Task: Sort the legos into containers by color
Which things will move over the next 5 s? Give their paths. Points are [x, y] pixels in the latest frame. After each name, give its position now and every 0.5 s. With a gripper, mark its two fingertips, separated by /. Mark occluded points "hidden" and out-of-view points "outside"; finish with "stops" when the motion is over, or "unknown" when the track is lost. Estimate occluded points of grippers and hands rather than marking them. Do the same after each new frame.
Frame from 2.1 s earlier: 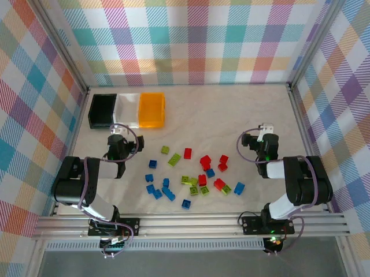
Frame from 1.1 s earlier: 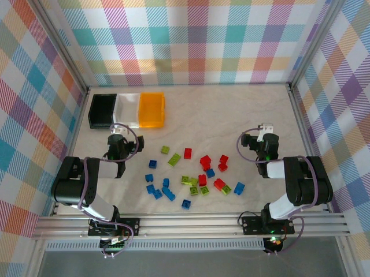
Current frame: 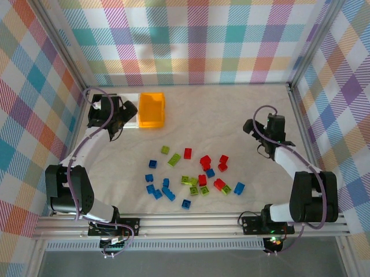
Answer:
black bin: [102, 111] [102, 111] [102, 111] [119, 112] [141, 115] [154, 117] [158, 119] [162, 121] [160, 125] stops
white bin: [127, 110] [127, 110] [127, 110] [144, 114] [166, 118] [179, 121] [183, 122] [187, 123] [185, 124] stops
orange bin: [151, 110] [151, 110] [152, 110] [169, 114] [191, 122] [204, 125] [208, 125] stops
robot's left gripper: [115, 122]/[130, 109] [137, 111]/[150, 105] [157, 110]/[170, 107] [173, 115]/[182, 114] [211, 126]/[222, 125] [177, 109]/[196, 105] [142, 130]/[162, 124] [140, 128]/[160, 122] [139, 128]/[158, 121] [137, 128]/[157, 121] [135, 127]/[156, 120]
robot's right gripper: [248, 125]/[264, 134] [241, 117]/[254, 124] [237, 120]/[251, 126] [238, 121]/[252, 127] [241, 122]/[255, 130] [211, 120]/[224, 122] [211, 126]/[217, 128] [222, 125]/[223, 125] [220, 123]/[221, 123] [220, 124]/[222, 125] [216, 119]/[227, 120]

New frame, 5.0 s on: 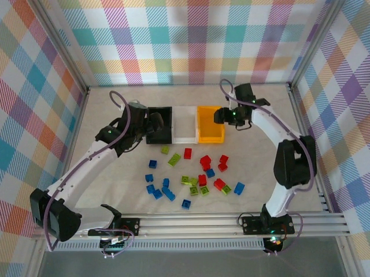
small red brick: [224, 159] [224, 159] hidden hidden [224, 159] [221, 147] hidden [214, 122] hidden hidden [214, 123]
small red brick: [223, 167] [223, 168] [225, 174] stops
robot's left gripper: [135, 127]/[156, 119] [135, 131]/[155, 124] [136, 133]/[156, 125] [138, 135]/[157, 127] [138, 135]/[157, 127] [138, 135]/[157, 127] [136, 148]/[154, 140] [142, 165]/[157, 160] [145, 167]/[156, 165] [148, 160]/[154, 159] [149, 123]/[155, 121]
robot's right gripper: [216, 120]/[227, 122] [213, 161]/[225, 161] [216, 166]/[227, 165] [217, 164]/[229, 163] [218, 158]/[228, 158] [216, 145]/[222, 145] [208, 120]/[217, 120] [209, 118]/[219, 118] [210, 123]/[220, 123] [210, 124]/[220, 124] [212, 134]/[221, 135]

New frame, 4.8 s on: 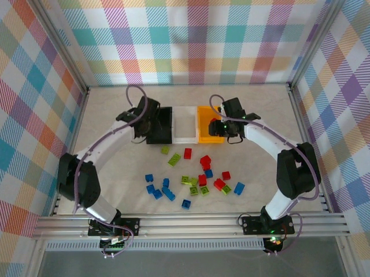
red brick: [205, 160] [205, 160] hidden [205, 160] hidden hidden hidden hidden [205, 128] hidden hidden
robot's left gripper: [148, 129]/[154, 126] [149, 125]/[159, 121] [148, 127]/[166, 120] [136, 146]/[156, 138] [134, 147]/[153, 138] [133, 148]/[152, 139] [131, 150]/[151, 141] [131, 153]/[150, 144] [137, 178]/[154, 173] [145, 180]/[153, 178] [147, 156]/[154, 154]
robot's right gripper: [211, 131]/[221, 131] [213, 138]/[223, 138] [203, 157]/[213, 156] [199, 161]/[209, 159] [200, 161]/[207, 159] [204, 126]/[212, 125] [207, 118]/[214, 118] [203, 116]/[214, 116] [200, 131]/[210, 131] stops

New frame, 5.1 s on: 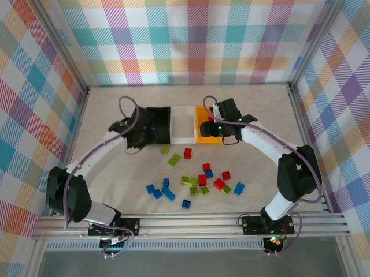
small red brick: [206, 167] [206, 167] [206, 167] [206, 167] hidden hidden hidden [209, 123] stops
robot's left gripper: [146, 141]/[152, 138] [150, 123]/[156, 121] [148, 123]/[167, 114] [138, 148]/[158, 140] [135, 150]/[155, 141] [136, 153]/[155, 145] [137, 162]/[156, 155] [145, 178]/[163, 175] [161, 164]/[176, 165] [165, 159]/[177, 161] [169, 161]/[175, 163]
robot's right gripper: [202, 131]/[213, 130] [204, 137]/[215, 136] [202, 152]/[213, 150] [199, 168]/[210, 165] [202, 165]/[208, 164] [206, 117]/[211, 117] [203, 119]/[213, 119] [203, 124]/[214, 124] [207, 131]/[218, 132] [210, 130]/[221, 130] [211, 129]/[222, 130]

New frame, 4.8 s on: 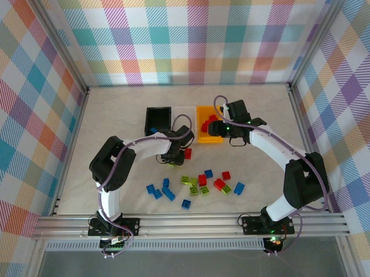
long green brick: [174, 159] hidden hidden [183, 125] [183, 125] [183, 125] hidden [183, 125] stops
red brick: [188, 154] [188, 154] [188, 154] [188, 154] [188, 154] [188, 154] [194, 142] hidden [210, 133] stops
robot's left gripper: [169, 160]/[177, 161] [172, 146]/[179, 146] [176, 123]/[185, 123] [172, 127]/[192, 125] [178, 153]/[194, 154] [184, 152]/[192, 153] [191, 140]/[197, 141] [206, 121]/[211, 121] [201, 121]/[220, 120] [177, 131]/[198, 130] [156, 152]/[178, 150]
robot's right gripper: [211, 130]/[222, 130] [211, 131]/[222, 132] [213, 134]/[224, 135] [212, 142]/[223, 142] [214, 156]/[225, 156] [216, 153]/[227, 153] [218, 153]/[229, 153] [219, 155]/[231, 155] [219, 156]/[231, 156] [220, 169]/[231, 169] [220, 176]/[230, 176]

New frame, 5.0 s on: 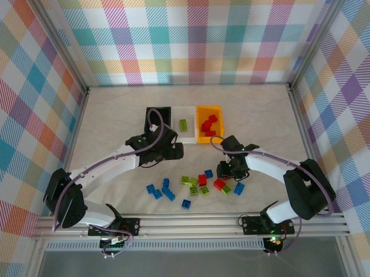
small red brick: [226, 175] [224, 168] hidden [215, 128] hidden hidden [215, 128] [215, 128] [215, 128] hidden [215, 128]
small blue brick: [166, 182] [166, 182] [166, 182] [166, 182] hidden hidden [166, 184] [165, 174] hidden hidden [158, 122]
robot's left gripper: [157, 151]/[178, 150] [148, 151]/[170, 148] [139, 159]/[161, 155] [138, 163]/[159, 159] [145, 182]/[162, 182] [157, 186]/[171, 189] [162, 179]/[171, 182] [164, 178]/[169, 179] [158, 130]/[162, 130] [156, 123]/[164, 121] [150, 119]/[170, 113]
robot's right gripper: [220, 176]/[230, 176] [220, 170]/[226, 169] [206, 127]/[212, 127] [203, 117]/[214, 118] [203, 131]/[213, 131] [206, 135]/[216, 135] [211, 133]/[221, 133] [212, 133]/[222, 133] [212, 136]/[222, 137] [211, 140]/[220, 141] [185, 169]/[193, 164]

